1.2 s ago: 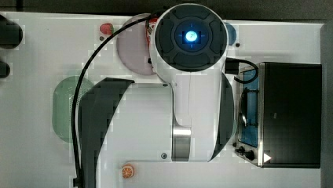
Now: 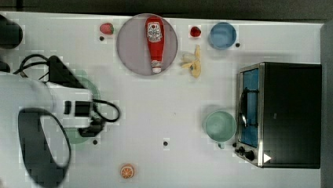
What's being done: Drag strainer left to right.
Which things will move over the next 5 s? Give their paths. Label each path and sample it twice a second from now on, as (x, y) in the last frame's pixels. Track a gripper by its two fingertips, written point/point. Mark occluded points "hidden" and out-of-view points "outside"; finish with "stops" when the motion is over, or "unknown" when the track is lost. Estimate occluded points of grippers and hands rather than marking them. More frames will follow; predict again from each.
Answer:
green oval strainer: (76, 110) (76, 110) (76, 110) (76, 110) (79, 111) (95, 110) (113, 109) (131, 108) (148, 108) (165, 109) (177, 110)
gripper: (95, 122)/(74, 97) (70, 128)/(58, 103) (66, 122)/(63, 98) (83, 124)/(82, 103) (96, 123)/(97, 103) (105, 118)/(105, 98) (123, 126)/(124, 106) (143, 121)/(145, 100) (166, 121)/(169, 101) (179, 120)/(181, 99) (193, 122)/(194, 102)

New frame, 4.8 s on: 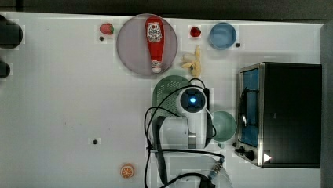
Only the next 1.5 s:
green oval strainer: (175, 109) (181, 110) (182, 111) hidden
gripper: (187, 120)/(187, 100) (195, 118)/(194, 98) (201, 110)/(192, 85) (193, 110)/(175, 76)

